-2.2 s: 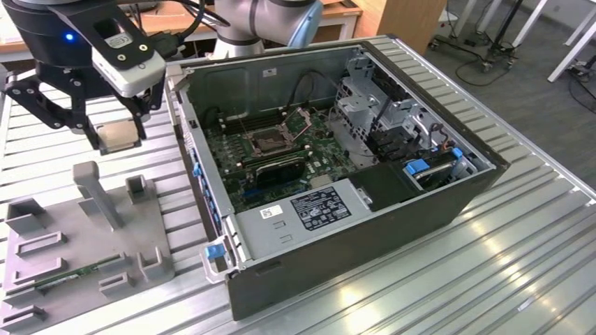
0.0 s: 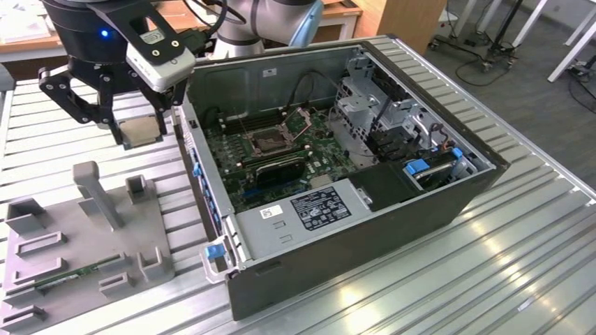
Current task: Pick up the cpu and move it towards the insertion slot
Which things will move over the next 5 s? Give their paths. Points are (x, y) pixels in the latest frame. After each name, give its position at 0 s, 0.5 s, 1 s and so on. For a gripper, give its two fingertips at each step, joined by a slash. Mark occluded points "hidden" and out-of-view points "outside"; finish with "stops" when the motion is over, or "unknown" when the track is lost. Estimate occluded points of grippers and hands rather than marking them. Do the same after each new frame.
square silver CPU: (141, 131) (145, 130) (150, 129) (155, 128) (161, 126) (173, 124) (185, 122) (196, 120) (205, 118) (218, 115) (227, 114)
black two-finger gripper: (119, 141)/(164, 131) (124, 140)/(169, 130) (129, 139)/(173, 129) (135, 138)/(178, 128) (141, 136)/(184, 127) (154, 134)/(196, 125) (166, 131)/(208, 123) (177, 129)/(217, 121) (187, 127)/(226, 119) (200, 125)/(237, 116) (210, 122)/(247, 115)

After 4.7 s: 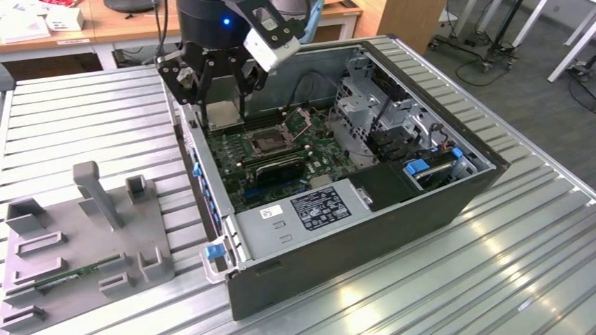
square silver CPU: (223, 114) (231, 113) (239, 111) (245, 110) (250, 109) (258, 107) (265, 106) (272, 105) (280, 103) (286, 102) (292, 101)
black two-finger gripper: (205, 124)/(242, 115) (213, 122)/(250, 114) (223, 120)/(258, 112) (228, 119)/(263, 111) (233, 118)/(268, 110) (241, 116)/(275, 109) (249, 114)/(283, 107) (256, 114)/(289, 106) (264, 112)/(296, 104) (270, 110)/(302, 103) (276, 109)/(307, 101)

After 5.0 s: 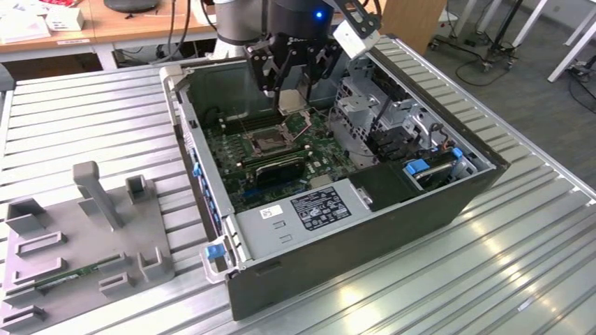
square silver CPU: (292, 101) (291, 101) (291, 100) (288, 97) (285, 94) (282, 92) (280, 90) (277, 87) stops
black two-finger gripper: (276, 109)/(307, 101) (275, 109)/(307, 101) (275, 108)/(306, 100) (272, 105)/(303, 98) (270, 102)/(301, 95) (267, 100)/(298, 92) (265, 97)/(295, 90) (262, 94)/(292, 88) (260, 92)/(290, 86) stops

